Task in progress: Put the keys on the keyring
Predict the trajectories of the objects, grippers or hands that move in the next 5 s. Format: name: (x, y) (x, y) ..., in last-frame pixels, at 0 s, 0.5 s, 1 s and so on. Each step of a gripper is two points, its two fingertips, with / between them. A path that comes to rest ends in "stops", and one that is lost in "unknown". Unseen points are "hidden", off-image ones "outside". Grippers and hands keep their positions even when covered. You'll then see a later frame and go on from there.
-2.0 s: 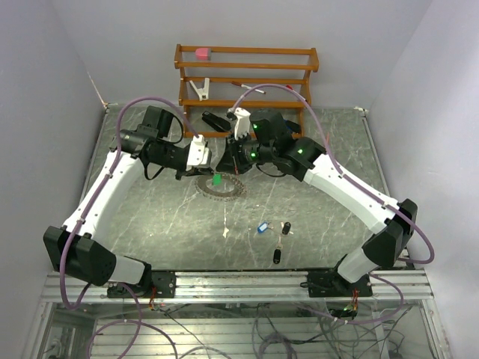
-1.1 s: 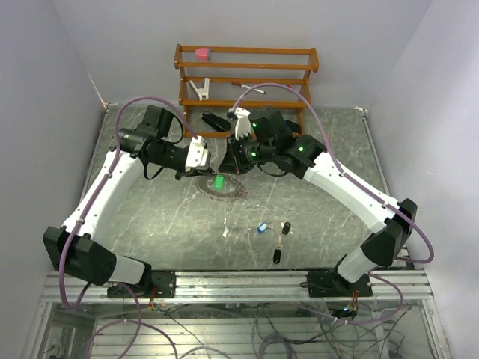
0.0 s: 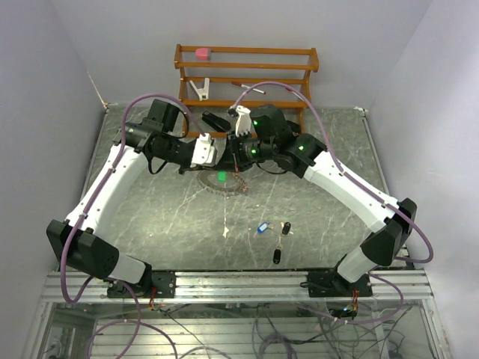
large metal keyring disc: (222, 182) (223, 178) (225, 169) (233, 157) (239, 146) (242, 141) (247, 138) (250, 141) (252, 143) stops
key with green tag: (222, 176) (221, 172) (223, 164) (229, 151) (233, 140) (236, 136) (238, 134) (243, 134) stops
key with red tag: (245, 190) (246, 187) (248, 176) (257, 163) (263, 152) (267, 145) (271, 143) (274, 147) (276, 150) stops
robot's left gripper: (216, 169)/(216, 169) (217, 166)/(217, 166) (220, 158)/(220, 158) (228, 142)/(228, 142) (232, 133)/(232, 133) (234, 128)/(234, 128) (237, 125)/(237, 125) (240, 126)/(240, 126) stops
robot's right gripper: (216, 168)/(217, 168) (215, 165)/(215, 165) (216, 156)/(216, 156) (224, 140)/(224, 140) (227, 131)/(227, 131) (227, 125)/(231, 126) (230, 121)/(234, 123) (237, 117)/(242, 119) (247, 115)/(251, 116) (254, 118)/(257, 117) (255, 125)/(261, 121)

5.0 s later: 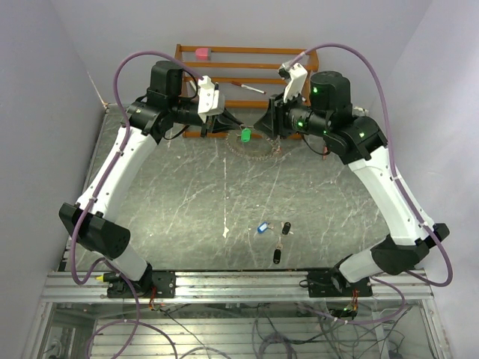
large metal keyring disc: (253, 144) (254, 145) (253, 146) (253, 147) (252, 147) (250, 147) (249, 150) (245, 157) (243, 161) (241, 166) (247, 166)
key with green tag: (245, 135) (246, 136) (246, 137) (246, 137) (247, 137) (246, 138) (244, 141) (246, 143) (246, 146) (245, 147) (251, 147)
key with red tag: (278, 151) (278, 153) (278, 154) (276, 155) (276, 156) (272, 159) (271, 163) (266, 171) (264, 178) (259, 191) (260, 196)
robot's left gripper: (243, 127)/(243, 127) (244, 128)/(244, 128) (244, 128)/(244, 128) (244, 129)/(244, 129) (245, 128)/(245, 128) (245, 128)/(245, 128) (245, 131)/(245, 131) (245, 135)/(245, 135) (245, 140)/(245, 140) stops
robot's right gripper: (255, 125)/(261, 121) (260, 127)/(265, 123) (255, 123)/(260, 120) (250, 125)/(254, 122) (252, 127)/(257, 124) (250, 132)/(255, 128) (245, 137)/(250, 133) (246, 141)/(251, 136) (246, 142)/(250, 137) (245, 144)/(245, 143) (250, 145)/(250, 144)

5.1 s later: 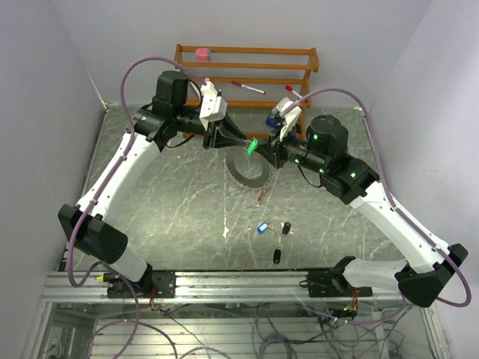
large metal keyring disc: (249, 166) (256, 169) (258, 172) (258, 172) (259, 169) (258, 167) (255, 166) (255, 166) (256, 166) stops
key with green tag: (252, 147) (255, 152) (254, 157) (253, 158) (253, 155) (249, 155) (247, 156) (246, 156) (248, 154) (249, 152) (250, 149)
key with red tag: (261, 195) (274, 195) (274, 196) (272, 197) (272, 194) stops
robot's left gripper: (246, 138)/(245, 143) (243, 124)/(243, 125) (248, 136)/(254, 137) (249, 135)/(254, 136) (249, 141)/(253, 141) (250, 141)/(254, 142) (251, 142)/(254, 142) (252, 141)/(252, 141) (251, 138)/(251, 138) (251, 138)/(256, 141) (239, 131)/(247, 140)
robot's right gripper: (253, 146)/(253, 145) (259, 153)/(260, 153) (258, 155)/(259, 154) (255, 156)/(256, 156) (258, 152)/(258, 152) (255, 151)/(255, 151) (253, 150)/(253, 150) (252, 151)/(253, 150) (257, 149)/(257, 148) stops

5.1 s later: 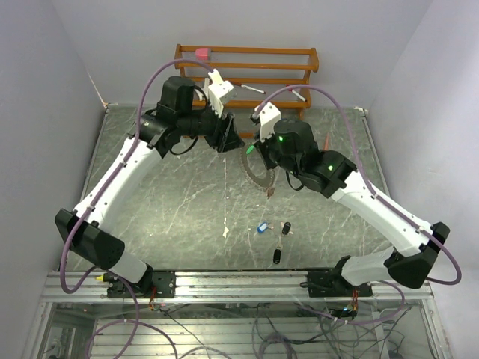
large metal keyring disc: (259, 166) (252, 166) (245, 164) (246, 166) (250, 168) (255, 168) (256, 167) (252, 169) (244, 175) (244, 180) (249, 182)
key with green tag: (251, 149) (249, 141) (246, 136) (247, 137) (249, 137) (253, 139) (254, 141) (248, 147) (236, 159) (231, 161) hidden
key with red tag: (270, 192) (264, 191) (253, 188) (258, 191) (262, 192) (269, 193) (268, 193) (265, 193) (260, 198) (262, 201) (269, 202)
robot's left gripper: (236, 133)/(245, 143) (237, 134)/(245, 146) (243, 136)/(248, 147) (245, 137)/(245, 137) (247, 139)/(247, 139) (252, 141)/(252, 141) (253, 143)/(253, 143) (239, 128)/(246, 142) (248, 132)/(250, 148) (248, 143)/(247, 154) (248, 157)/(248, 157)
robot's right gripper: (258, 148)/(259, 147) (253, 143)/(254, 143) (249, 141)/(250, 140) (247, 144)/(248, 144) (255, 146)/(255, 145) (260, 147)/(261, 147) (263, 148)/(263, 148) (261, 148)/(262, 147) (248, 156)/(249, 155) (248, 160)/(248, 160) (249, 161)/(249, 161)

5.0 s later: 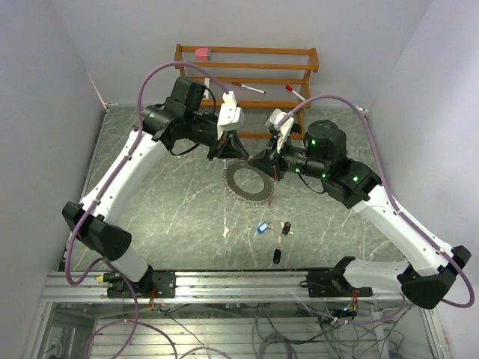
large metal keyring disc: (249, 182) (247, 177) (239, 166) (235, 163) (235, 166) (236, 169) (239, 170) (247, 172) (250, 177) (247, 172) (246, 162)
key with red tag: (269, 202) (268, 196) (261, 174) hidden hidden (257, 174) (256, 163) (262, 164) (262, 167) (256, 162) (254, 153)
robot's left gripper: (248, 157)/(248, 157) (248, 153)/(248, 153) (244, 148)/(244, 148) (238, 143)/(238, 143) (239, 144)/(239, 144) (242, 146)/(242, 146) (242, 146)/(242, 146) (243, 136)/(245, 154) (244, 137)/(243, 158) (242, 118)/(244, 135) (249, 106)/(250, 122)
robot's right gripper: (249, 161)/(249, 161) (250, 159)/(251, 157) (254, 153)/(257, 149) (242, 154)/(243, 153) (241, 154)/(242, 152) (239, 152)/(242, 150) (242, 149)/(242, 149) (251, 149)/(251, 149) (255, 152)/(256, 152) (263, 142)/(263, 142) (259, 139)/(259, 138)

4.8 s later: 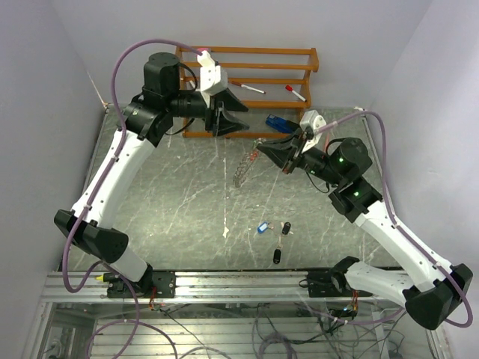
large metal keyring disc: (246, 164) (246, 160) (247, 160) (250, 162) (253, 160) (255, 156) (263, 147) (266, 145) (252, 154) (244, 158) (240, 161)
key with red tag: (254, 154) (254, 150) (259, 151) (266, 155) (265, 155) hidden hidden hidden (271, 169) (267, 170) (262, 172)
robot's left gripper: (247, 110)/(249, 126) (252, 112)/(252, 127) (261, 130)/(260, 139) (260, 131)/(258, 146) (257, 134)/(255, 152) (257, 138)/(257, 145) (258, 141)/(259, 144) (257, 139)/(257, 139) (250, 144)/(250, 144) (244, 152)/(244, 152) (244, 155)/(244, 155)
robot's right gripper: (258, 144)/(258, 144) (258, 136)/(259, 136) (256, 135)/(257, 135) (256, 136)/(257, 136) (258, 135)/(258, 135) (257, 134)/(258, 134) (257, 134)/(258, 133) (255, 135)/(256, 135) (266, 127)/(270, 122) (251, 142)/(254, 138) (248, 148)/(250, 144)

